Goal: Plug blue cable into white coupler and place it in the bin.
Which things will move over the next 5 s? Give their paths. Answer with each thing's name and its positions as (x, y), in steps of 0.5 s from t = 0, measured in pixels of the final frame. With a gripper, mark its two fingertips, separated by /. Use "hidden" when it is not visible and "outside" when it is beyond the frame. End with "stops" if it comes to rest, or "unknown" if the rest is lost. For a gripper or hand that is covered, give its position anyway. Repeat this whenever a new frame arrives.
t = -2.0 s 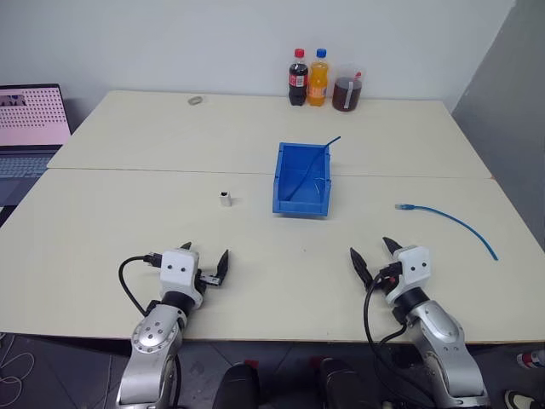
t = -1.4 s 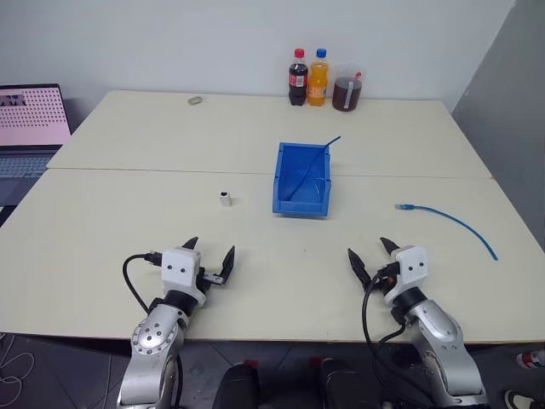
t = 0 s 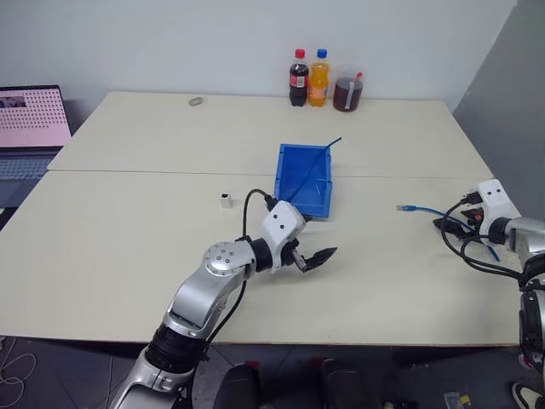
blue ethernet cable: (450, 220) (442, 226) (434, 230) (383, 245) (315, 247) (314, 252) (314, 252) (315, 251) (333, 268) (367, 246) (371, 239)
white coupler: (226, 199) (226, 199) (226, 199) (226, 199) (232, 198) (235, 197) (237, 197) (238, 198) (237, 198) stops
left gripper: (313, 217)/(337, 248) (313, 221)/(335, 252) (301, 244)/(320, 277) (229, 257)/(249, 285) (215, 252)/(235, 278) (222, 246)/(241, 271) (250, 233)/(263, 262) (267, 247)/(272, 260) (281, 267)/(282, 273) (299, 255)/(301, 262) (300, 251)/(301, 257)
right gripper: (433, 222)/(460, 211) (434, 228)/(438, 224) (432, 232)/(434, 228) (380, 244)/(381, 240) (311, 245)/(312, 241) (317, 268)/(318, 239) (309, 291)/(316, 251) (307, 286)/(318, 249) (304, 297)/(317, 259) (298, 279)/(313, 253) (291, 261)/(305, 241)

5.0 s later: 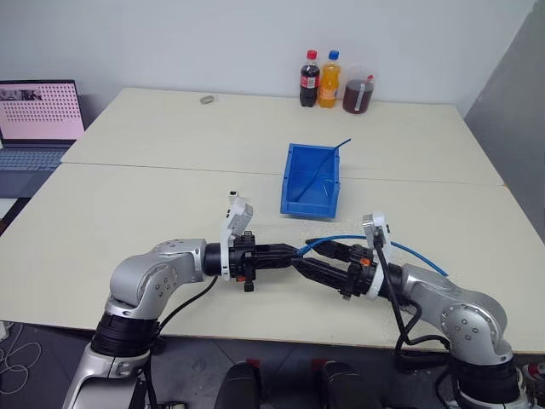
blue ethernet cable: (371, 239) (373, 238) (374, 238) (371, 237) (373, 228) (373, 228) (373, 228) (390, 236) (398, 243) (369, 245) (365, 242)
white coupler: (233, 198) (233, 198) (234, 198) (235, 198) (235, 198) hidden hidden (260, 230) (291, 276) stops
left gripper: (300, 251)/(301, 257) (300, 249)/(302, 256) (291, 249)/(296, 259) (249, 244)/(267, 265) (214, 210)/(248, 217) (220, 202)/(251, 207) (227, 195)/(251, 199) (266, 228)/(274, 236) (302, 279)/(302, 292) stops
right gripper: (291, 261)/(305, 241) (294, 253)/(301, 242) (296, 248)/(298, 242) (294, 245)/(297, 240) (299, 232)/(302, 228) (299, 232)/(302, 228) (300, 232)/(302, 228) (312, 242)/(315, 237) (311, 255)/(314, 249) (295, 270)/(298, 262) (295, 269)/(298, 262)

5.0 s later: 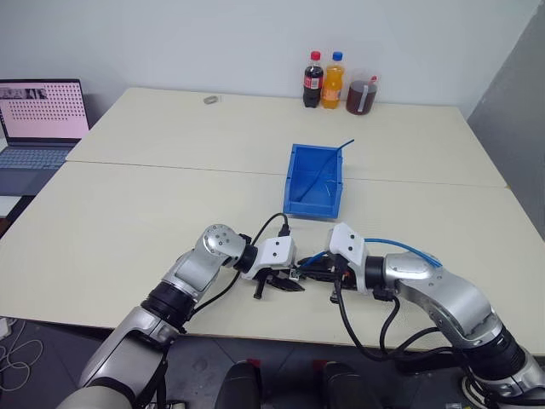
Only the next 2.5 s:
blue ethernet cable: (365, 242) (357, 236) (350, 236) (353, 237) (396, 163) (351, 142)
white coupler: (295, 274) (294, 275) (292, 277) (293, 278) (309, 199) (317, 190)
left gripper: (304, 276)/(305, 290) (303, 277)/(304, 291) (301, 279)/(303, 293) (295, 268)/(299, 293) (261, 199)/(283, 229) (263, 183)/(287, 211)
right gripper: (295, 269)/(298, 262) (292, 270)/(296, 264) (290, 272)/(294, 266) (291, 272)/(295, 266) (316, 190)/(319, 185) (313, 164)/(320, 155)

